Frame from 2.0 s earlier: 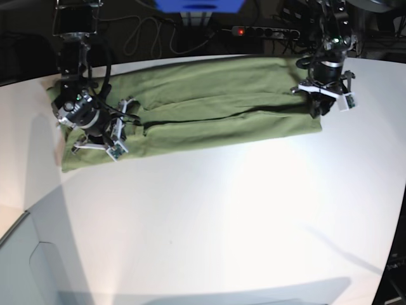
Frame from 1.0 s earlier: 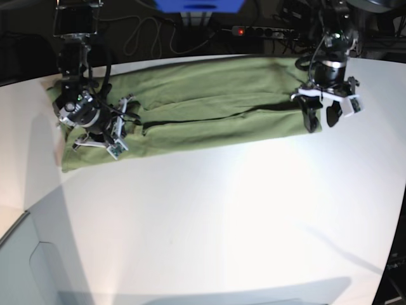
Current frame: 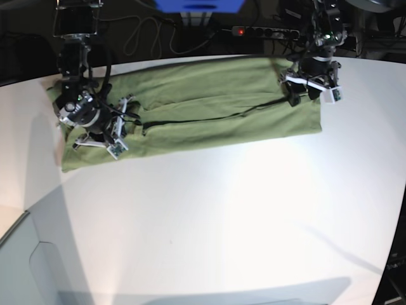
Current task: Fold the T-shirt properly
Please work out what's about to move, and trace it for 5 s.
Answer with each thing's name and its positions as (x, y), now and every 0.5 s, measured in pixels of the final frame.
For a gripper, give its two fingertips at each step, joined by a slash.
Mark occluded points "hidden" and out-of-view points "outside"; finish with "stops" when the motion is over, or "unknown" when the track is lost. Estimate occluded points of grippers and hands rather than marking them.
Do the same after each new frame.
green T-shirt: (189, 109) (189, 109) (189, 109) (189, 109) (189, 109) (189, 109) (189, 110) (188, 111) (164, 111) (152, 112) (148, 112)
robot's left gripper: (322, 97)/(304, 103) (324, 97)/(306, 102) (354, 92)/(339, 101) (344, 87)/(330, 97) (340, 87)/(326, 97) (332, 89)/(320, 95) (326, 91)/(324, 92) (330, 112)/(328, 113) (264, 120)/(261, 120) (201, 128)/(198, 127) (185, 133)/(182, 132)

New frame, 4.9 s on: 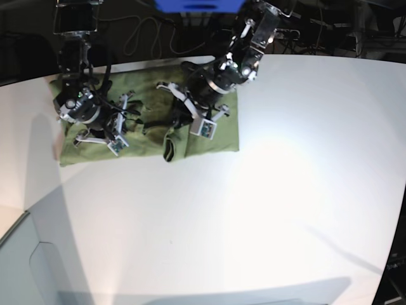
robot's left gripper: (185, 131)/(182, 130) (182, 131)/(180, 130) (173, 128)/(170, 127) (170, 131)/(167, 130) (186, 149)/(160, 137) (302, 144)/(279, 147) (339, 122)/(321, 132) (338, 123)/(320, 132) (338, 121)/(320, 131) (338, 121)/(320, 131) (337, 118)/(319, 128)
robot's right gripper: (120, 136)/(118, 138) (120, 136)/(118, 138) (121, 136)/(118, 138) (121, 135)/(119, 137) (120, 135)/(118, 137) (130, 145)/(127, 148) (175, 112)/(172, 114) (134, 105)/(131, 107) (89, 131)/(86, 132) (96, 117)/(93, 118) (85, 128)/(67, 133)

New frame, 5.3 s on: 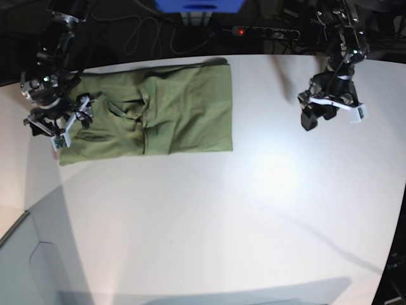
green T-shirt: (147, 111) (150, 112) (151, 113) (151, 113) (156, 114) (173, 115) (184, 113) stops
robot's left gripper: (337, 118)/(319, 128) (337, 121)/(320, 131) (337, 121)/(320, 131) (314, 123)/(295, 131) (272, 127)/(262, 130) (264, 127)/(254, 130) (263, 126)/(253, 129) (264, 130)/(254, 133) (300, 123)/(291, 127) (327, 117)/(318, 122) (326, 117)/(318, 122)
robot's right gripper: (80, 132)/(54, 138) (77, 127)/(52, 129) (77, 128)/(75, 129) (70, 137)/(68, 138) (103, 141)/(102, 142) (174, 136)/(172, 138) (210, 129)/(209, 131) (208, 122)/(207, 123) (220, 112)/(206, 133) (171, 120)/(153, 137) (191, 115)/(190, 116)

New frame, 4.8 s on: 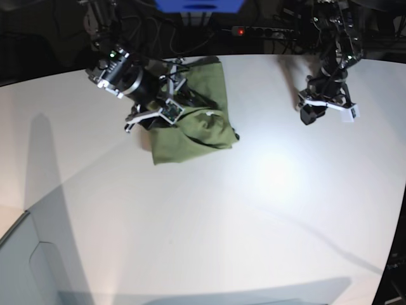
robot's left gripper: (326, 117)/(317, 122) (326, 117)/(317, 122) (327, 119)/(319, 125) (321, 133)/(303, 141) (262, 152)/(243, 157) (257, 138)/(242, 144) (246, 148)/(245, 148) (250, 160)/(249, 160) (251, 149)/(243, 152) (298, 145)/(284, 151) (333, 117)/(321, 126)
robot's right gripper: (187, 113)/(172, 129) (208, 98)/(207, 99) (232, 76)/(232, 77) (206, 101)/(202, 107) (182, 113)/(171, 125) (182, 114)/(172, 126) (181, 111)/(171, 122) (181, 111)/(171, 123) (181, 110)/(171, 122) (160, 155)/(160, 155) (170, 152)/(170, 152)

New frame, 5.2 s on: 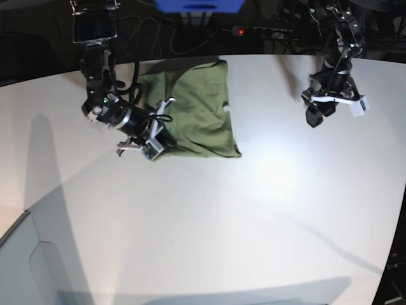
green T-shirt: (188, 112) (188, 112) (187, 112) (187, 112) (187, 112) (187, 112) (187, 112) (184, 118) (180, 125) (166, 132) (152, 113)
robot's left gripper: (336, 114)/(324, 124) (336, 116)/(324, 125) (337, 120)/(325, 130) (346, 119)/(334, 128) (307, 125)/(290, 134) (244, 112)/(223, 117) (248, 102)/(229, 107) (233, 102)/(231, 103) (224, 139)/(222, 138) (197, 165)/(195, 163) (170, 151)/(170, 148)
robot's right gripper: (169, 149)/(169, 149) (142, 125)/(141, 125) (134, 110)/(133, 110) (162, 98)/(162, 98) (162, 102)/(161, 103) (139, 107)/(139, 107) (136, 104)/(135, 104) (135, 100)/(134, 100) (106, 104)/(106, 104) (80, 100)/(79, 100) (80, 99)/(79, 99)

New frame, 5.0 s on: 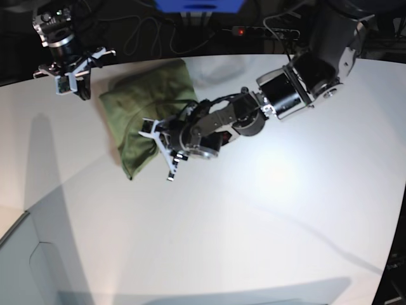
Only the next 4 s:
green T-shirt: (152, 113) (155, 116) (158, 119) (160, 119) (158, 116) stops
robot's left gripper: (170, 151)/(170, 148) (168, 168)/(173, 148) (181, 211)/(177, 187) (316, 196)/(297, 182) (362, 168)/(341, 160) (354, 142)/(334, 133) (350, 74)/(350, 74) (311, 13)/(311, 13) (289, 7)/(289, 7)
robot's right gripper: (80, 99)/(79, 99) (80, 101)/(79, 101) (98, 111)/(97, 111) (110, 116)/(110, 116) (115, 97)/(115, 97) (110, 98)/(109, 99) (90, 54)/(89, 54) (111, 14)/(111, 14) (138, 25)/(137, 25)

